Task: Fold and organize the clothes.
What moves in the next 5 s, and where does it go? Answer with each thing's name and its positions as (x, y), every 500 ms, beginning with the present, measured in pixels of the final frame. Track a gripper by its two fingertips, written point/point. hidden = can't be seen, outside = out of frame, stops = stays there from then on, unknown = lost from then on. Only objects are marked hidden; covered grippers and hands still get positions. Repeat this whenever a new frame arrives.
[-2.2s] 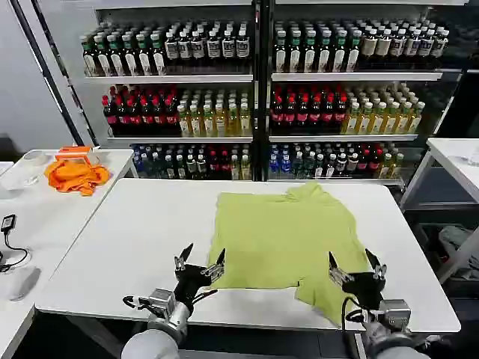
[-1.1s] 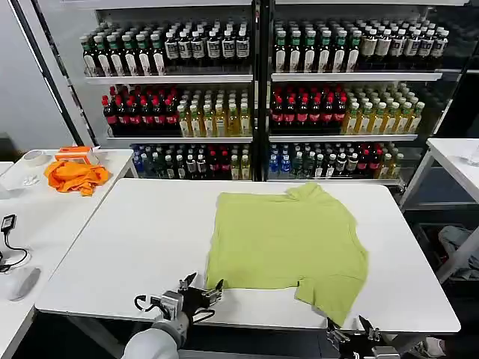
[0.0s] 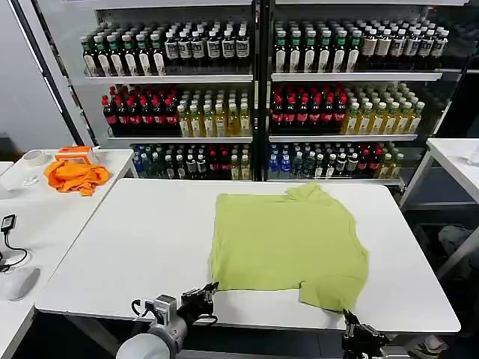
lime green T-shirt: (291, 245) (289, 248) (286, 250) (284, 250) (284, 250) (283, 246) (282, 243) (281, 240) (280, 236) stops
robot's left gripper: (217, 285)/(218, 285) (210, 279)/(211, 279) (205, 278)/(206, 278) (205, 278)/(205, 279) (205, 279)/(206, 279) (204, 276)/(204, 276) (200, 266)/(200, 266) (202, 257)/(202, 257) (206, 248)/(206, 248) (209, 245)/(210, 245) (197, 245)/(220, 248)
robot's right gripper: (345, 306)/(345, 306) (357, 297)/(357, 297) (334, 309)/(365, 308) (331, 318)/(337, 318) (331, 318)/(331, 318) (339, 310)/(339, 310) (354, 278)/(354, 278) (354, 250)/(354, 250) (348, 234)/(348, 234) (332, 237)/(347, 233) (332, 244)/(358, 236)

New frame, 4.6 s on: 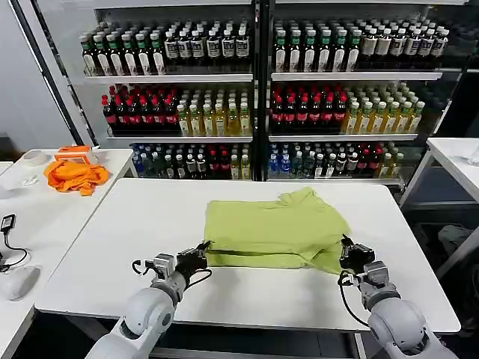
lime green T-shirt: (278, 233) (279, 233) (280, 233) (282, 234) (282, 235) (280, 244) (276, 262) (273, 269) stops
robot's left gripper: (200, 243)/(219, 245) (196, 247)/(219, 250) (208, 258)/(213, 259) (212, 260)/(212, 260) (214, 262)/(214, 262) (207, 270)/(208, 270) (184, 287)/(209, 291) (173, 278)/(199, 284) (161, 250)/(186, 253) (171, 228)/(194, 231) (192, 223)/(214, 226)
robot's right gripper: (326, 241)/(351, 233) (336, 247)/(362, 240) (347, 265)/(368, 263) (351, 269)/(351, 269) (350, 272)/(350, 272) (351, 281)/(351, 281) (335, 307)/(364, 304) (345, 289)/(376, 285) (344, 256)/(372, 252) (327, 228)/(352, 225) (309, 218)/(331, 216)

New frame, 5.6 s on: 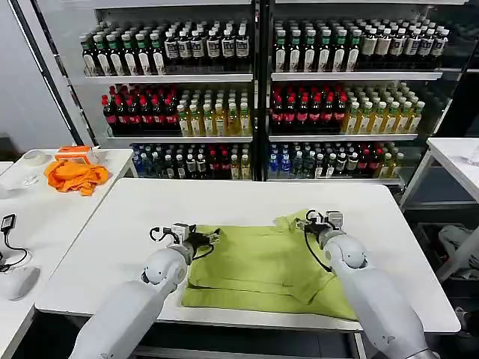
lime green T-shirt: (272, 269) (269, 268) (267, 266) (268, 265) (268, 270) (267, 277) (267, 282) (267, 282) (267, 282) (249, 279) (230, 277)
robot's left gripper: (209, 231)/(209, 231) (209, 234)/(209, 234) (204, 231)/(204, 231) (200, 226)/(200, 226) (198, 237)/(198, 237) (199, 256)/(199, 256) (186, 255)/(209, 262) (186, 263)/(210, 266) (202, 274)/(203, 274) (202, 276)/(203, 276) (174, 261)/(175, 261)
robot's right gripper: (304, 219)/(304, 219) (299, 219)/(299, 219) (305, 216)/(305, 216) (313, 213)/(313, 213) (326, 230)/(326, 230) (330, 255)/(330, 255) (318, 262)/(343, 260) (322, 267)/(349, 265) stops

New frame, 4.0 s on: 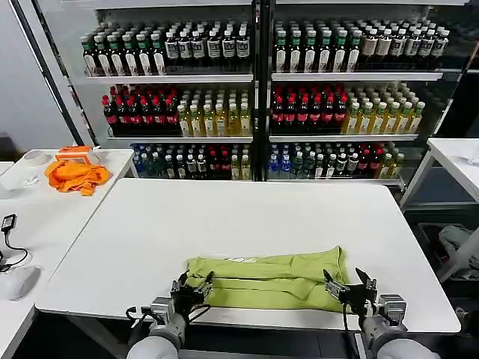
lime green T-shirt: (267, 282) (249, 279) (230, 277) (222, 275) (227, 274) (239, 274) (241, 277) stops
robot's left gripper: (202, 274)/(203, 274) (202, 276)/(203, 276) (174, 261)/(175, 261) (143, 234)/(143, 234) (198, 238)/(198, 238) (247, 249)/(270, 252) (262, 257)/(287, 265) (218, 251)/(242, 254) (199, 261)/(221, 258) (209, 266)/(218, 264) (213, 265)/(216, 264)
robot's right gripper: (323, 268)/(350, 267) (324, 268)/(351, 267) (325, 266)/(352, 264) (322, 266)/(349, 263) (322, 267)/(349, 265) (321, 264)/(348, 262) (320, 262)/(347, 259) (316, 263)/(343, 260) stops

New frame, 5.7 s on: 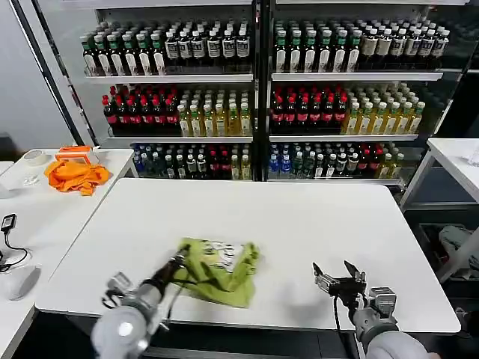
lime green T-shirt: (217, 271) (106, 243) (118, 254) (157, 256) (189, 258) (199, 263) (201, 264) (201, 263) (211, 260) (232, 251) (255, 242)
robot's left gripper: (190, 250)/(192, 248) (101, 213)/(102, 213) (124, 228)/(125, 228) (181, 239)/(182, 239) (217, 248)/(239, 263) (213, 241)/(239, 251) (169, 242)/(195, 244) (155, 247)/(182, 247) (152, 247)/(179, 246) (158, 249)/(185, 248) (163, 251)/(189, 250)
robot's right gripper: (313, 261)/(339, 260) (308, 257)/(334, 255) (313, 258)/(339, 256) (316, 260)/(343, 259) (318, 259)/(345, 258) (295, 254)/(320, 253) (242, 253)/(264, 256) (226, 257)/(226, 257) (233, 251)/(233, 251) (261, 231)/(261, 231) (280, 224)/(298, 212)

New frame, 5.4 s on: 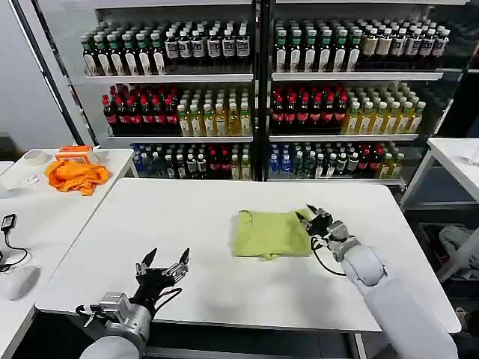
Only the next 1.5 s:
robot's left gripper: (161, 251)/(188, 251) (164, 246)/(192, 246) (168, 244)/(196, 245) (172, 243)/(201, 245)
robot's right gripper: (291, 217)/(309, 204) (314, 217)/(339, 209) (331, 249)/(360, 245) (342, 258)/(373, 256)

